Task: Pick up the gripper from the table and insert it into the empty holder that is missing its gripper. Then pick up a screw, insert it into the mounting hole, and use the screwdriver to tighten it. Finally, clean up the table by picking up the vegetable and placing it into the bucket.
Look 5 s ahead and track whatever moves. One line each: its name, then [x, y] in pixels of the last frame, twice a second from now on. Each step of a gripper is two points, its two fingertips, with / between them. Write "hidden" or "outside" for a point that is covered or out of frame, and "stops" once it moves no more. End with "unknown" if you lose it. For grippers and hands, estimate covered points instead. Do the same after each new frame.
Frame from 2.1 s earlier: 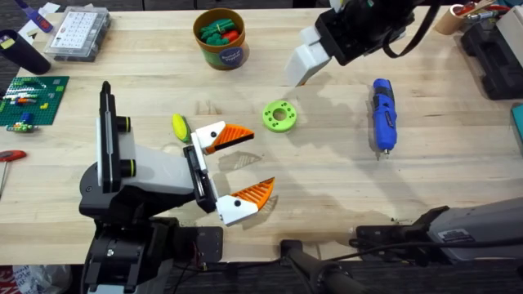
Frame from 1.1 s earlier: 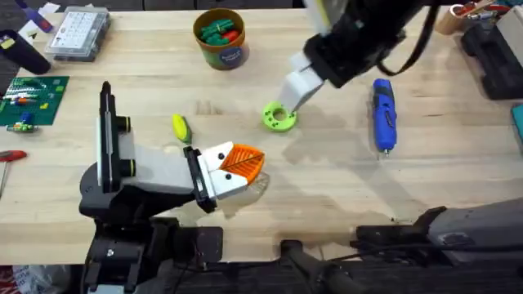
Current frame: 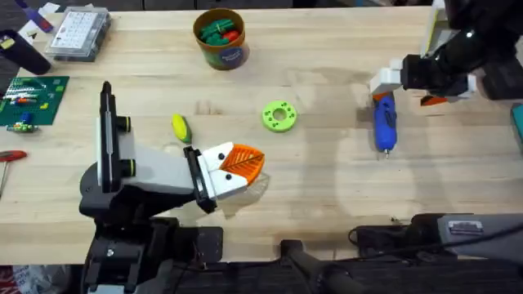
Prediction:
blue electric screwdriver: [384, 116] [384, 116] [384, 116] [384, 115] [388, 101] [415, 37] [384, 8] [335, 8] [286, 15] [251, 33] [227, 46]
right gripper: [374, 100]/[421, 105] [361, 101]/[406, 104] [359, 109]/[400, 112] [368, 110]/[396, 110] [371, 107]/[394, 108] outside outside outside outside [219, 16]/[230, 0] [204, 33]/[218, 10]

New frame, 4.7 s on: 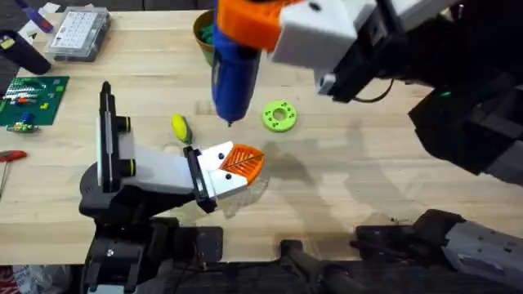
blue electric screwdriver: [240, 39] [218, 51] [204, 52] [185, 51] [189, 54] [194, 60] [196, 69] [194, 76] [193, 78] [192, 79] [191, 81]
right gripper: [219, 16]/[230, 0] [195, 44]/[209, 16] [182, 68]/[195, 33] [160, 71]/[170, 29] [168, 71]/[178, 33] [177, 75]/[186, 41] [181, 86]/[190, 53] [178, 91]/[187, 58] [178, 92]/[186, 61] [178, 95]/[185, 62] [177, 97]/[184, 65]

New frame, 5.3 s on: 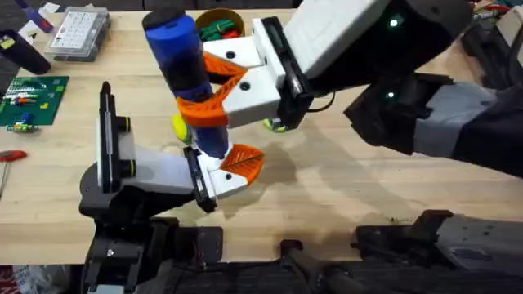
blue electric screwdriver: [190, 82] [190, 84] [190, 84] [190, 85] [190, 86] [191, 87] [203, 66] [222, 30] [250, 15] [294, 31] [337, 47]
right gripper: [177, 99]/[183, 66] [177, 100]/[183, 67] [177, 101]/[183, 67] [177, 102]/[183, 68] [177, 103]/[183, 69] [177, 103]/[183, 70] outside outside outside outside [319, 55]/[331, 39]

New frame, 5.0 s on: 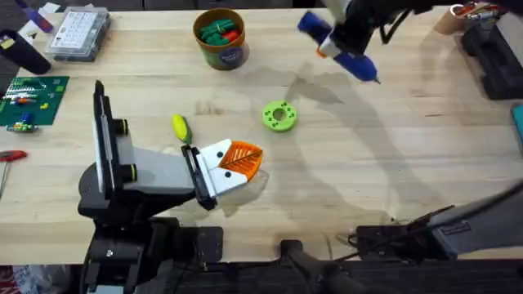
blue electric screwdriver: [337, 47] [333, 72] [331, 85] stops
left gripper: [262, 149]/[263, 150] [257, 140]/[258, 143] [251, 133]/[255, 139] [230, 117]/[252, 131] [211, 100]/[246, 117] [195, 83]/[234, 93] [189, 80]/[230, 89] [187, 81]/[228, 90] [183, 83]/[225, 91] [173, 84]/[216, 90] [164, 85]/[207, 89]
right gripper: [319, 55]/[331, 39] [316, 83]/[326, 63] [314, 105]/[324, 72] [303, 82]/[325, 42] [299, 68]/[330, 22] [305, 68]/[342, 17] [313, 68]/[353, 17] [322, 68]/[365, 18] [332, 69]/[379, 23] [351, 75]/[401, 42] [370, 81]/[424, 62]

